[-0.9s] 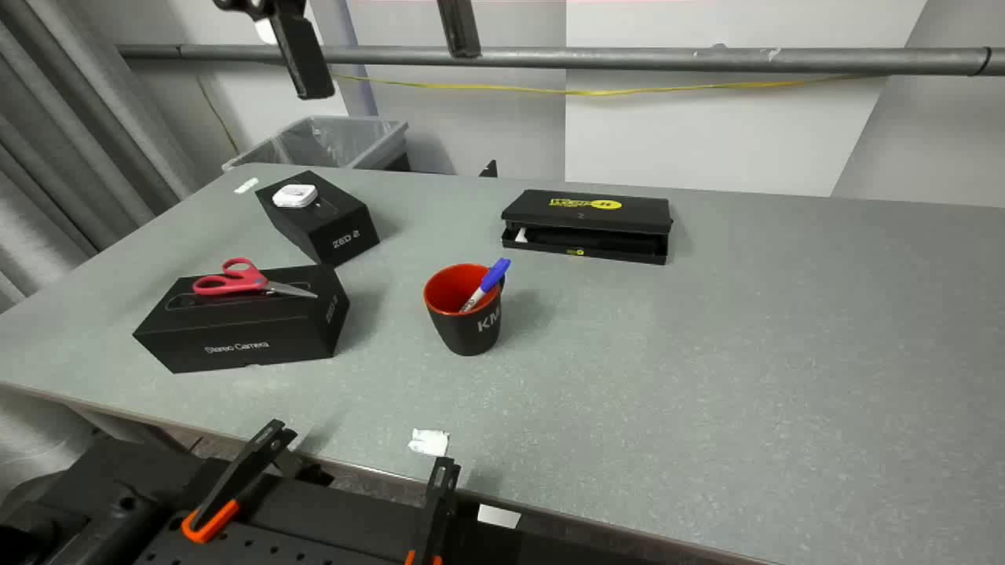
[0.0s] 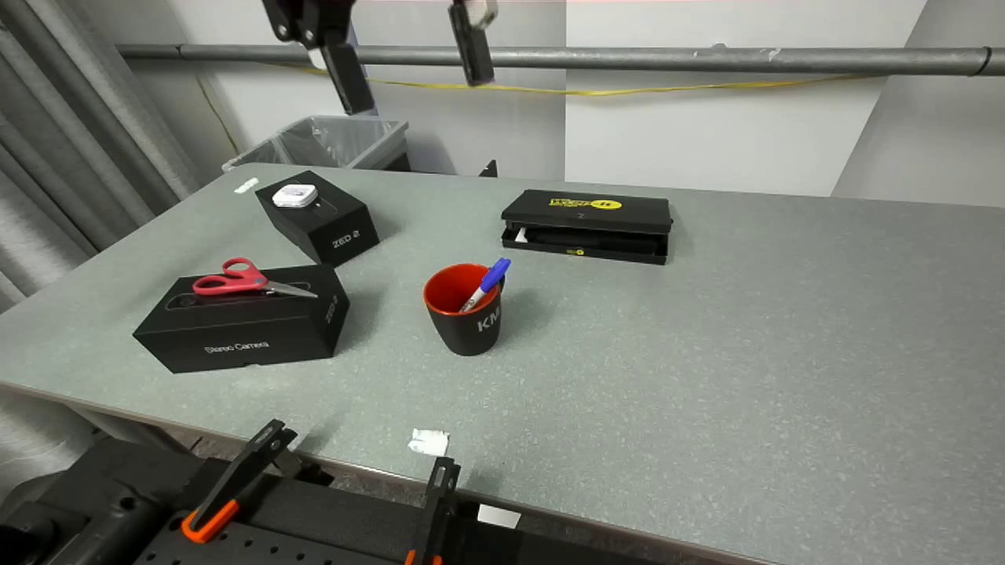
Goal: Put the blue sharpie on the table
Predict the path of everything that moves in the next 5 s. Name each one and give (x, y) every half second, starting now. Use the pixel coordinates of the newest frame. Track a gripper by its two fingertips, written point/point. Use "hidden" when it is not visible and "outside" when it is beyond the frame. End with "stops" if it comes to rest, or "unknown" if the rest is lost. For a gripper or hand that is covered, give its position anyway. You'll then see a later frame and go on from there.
blue-capped sharpie marker: (479, 293) (479, 293) (479, 293) (479, 293) (479, 293) (479, 293) (479, 293) (478, 294) (475, 295) (469, 276) (437, 209)
gripper: (483, 80)/(372, 109) (500, 191)/(431, 192) (503, 192)/(436, 191) (506, 218)/(453, 207) (506, 239)/(458, 223) (518, 254)/(469, 237) (525, 266)/(481, 245) (515, 275)/(485, 255) (502, 271)/(494, 265) (498, 241)/(490, 236) (465, 170)/(457, 165)

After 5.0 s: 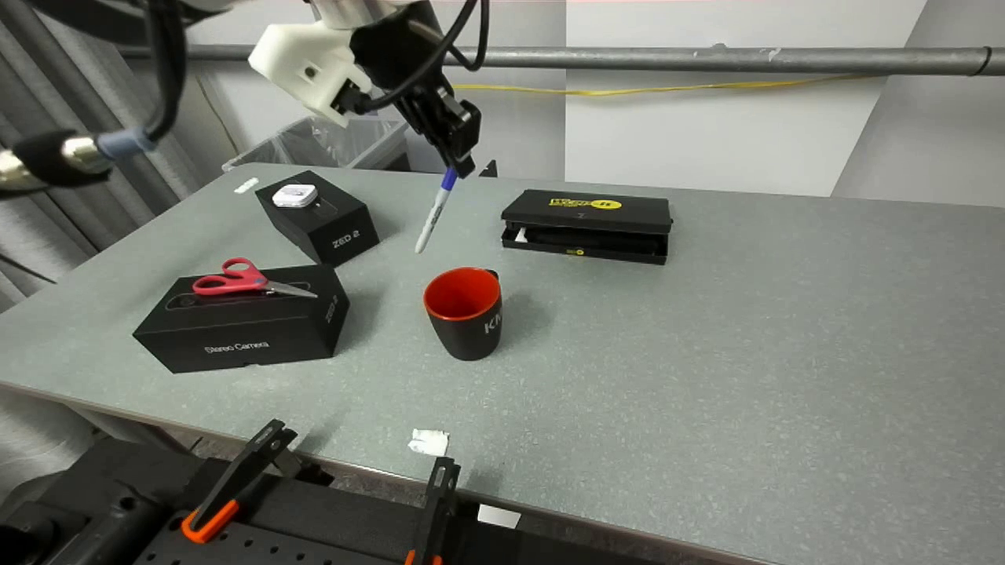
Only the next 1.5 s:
blue-capped sharpie marker: (437, 209) (406, 222) (445, 234) (452, 252)
gripper: (465, 170)/(457, 165) (426, 194)/(418, 190) (475, 210)/(468, 206) (482, 230)/(474, 226)

